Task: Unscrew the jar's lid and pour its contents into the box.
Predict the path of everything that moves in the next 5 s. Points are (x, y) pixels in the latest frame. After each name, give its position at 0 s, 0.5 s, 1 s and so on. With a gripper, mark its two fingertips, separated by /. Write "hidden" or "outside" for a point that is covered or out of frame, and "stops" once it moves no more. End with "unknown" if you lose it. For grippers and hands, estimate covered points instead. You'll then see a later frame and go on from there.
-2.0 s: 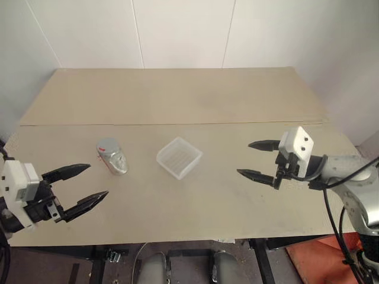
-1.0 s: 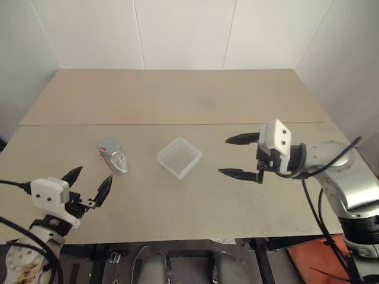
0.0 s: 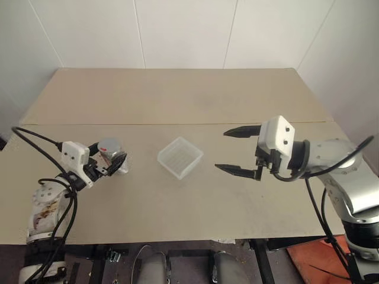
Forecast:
silver jar: (115, 159) (132, 150) (153, 141) (162, 143) (163, 144) (163, 150) (155, 155) (157, 148) (158, 142) (139, 146) (149, 143)
grey lid with red mark: (109, 146) (127, 135) (150, 122) (159, 125) (160, 126) (159, 132) (148, 136) (152, 130) (155, 125) (133, 128) (144, 124)
left gripper: (105, 142)/(127, 154) (134, 136)/(147, 149) (166, 130)/(170, 144) (175, 133)/(179, 148) (178, 133)/(180, 149) (179, 140)/(179, 159) (177, 146)/(171, 164) (174, 138)/(173, 155) (172, 131)/(174, 147) (155, 135)/(156, 151) (165, 131)/(166, 147)
right gripper: (223, 134)/(214, 165) (199, 122)/(190, 153) (166, 105)/(155, 135) (159, 108)/(146, 132) (154, 117)/(148, 139) (152, 120)/(156, 146) (166, 112)/(173, 143) (157, 108)/(152, 137) (149, 104)/(136, 131) (187, 94)/(172, 117) (171, 88)/(158, 115)

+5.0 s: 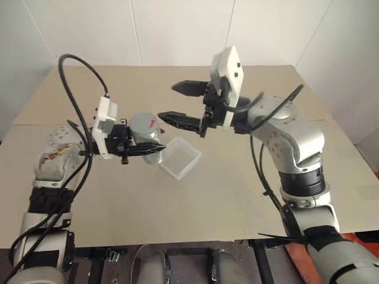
silver jar: (149, 143) (158, 139) (153, 141) (142, 145) (152, 143) (156, 142) (154, 142) stops
grey lid with red mark: (144, 124) (155, 120) (149, 122) (137, 127) (147, 124) (152, 123) (150, 123) (147, 124) stops
left gripper: (165, 131)/(166, 147) (174, 128)/(175, 144) (168, 130)/(171, 146) (159, 135)/(160, 150) (166, 131)/(169, 146) (170, 131)/(172, 146) (168, 132)/(170, 147) stops
right gripper: (171, 88)/(158, 115) (145, 101)/(130, 128) (147, 101)/(133, 128) (179, 96)/(165, 119) (154, 89)/(138, 117) (146, 101)/(131, 128) (150, 103)/(137, 132) (156, 106)/(144, 136) (154, 103)/(142, 135) (146, 109)/(133, 137) (142, 114)/(133, 134)

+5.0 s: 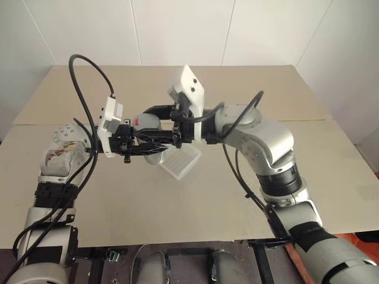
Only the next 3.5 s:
silver jar: (151, 143) (150, 143) (150, 130) (162, 112) (183, 124) (162, 110) (143, 120) (140, 144)
grey lid with red mark: (146, 124) (216, 112) (238, 167) (240, 169) (243, 169) (242, 169) (239, 167) (239, 167)
left gripper: (166, 132)/(168, 147) (165, 133)/(168, 149) (155, 120)/(166, 134) (168, 107)/(175, 104) (191, 124)/(198, 125) (170, 109)/(168, 99) (138, 111)/(156, 122) (136, 134)/(155, 143)
right gripper: (142, 114)/(133, 134) (211, 105)/(203, 115) (235, 154)/(222, 169) (219, 145)/(211, 164) (214, 143)/(210, 164) (215, 139)/(209, 162) (216, 136)/(208, 159) (218, 133)/(208, 156)

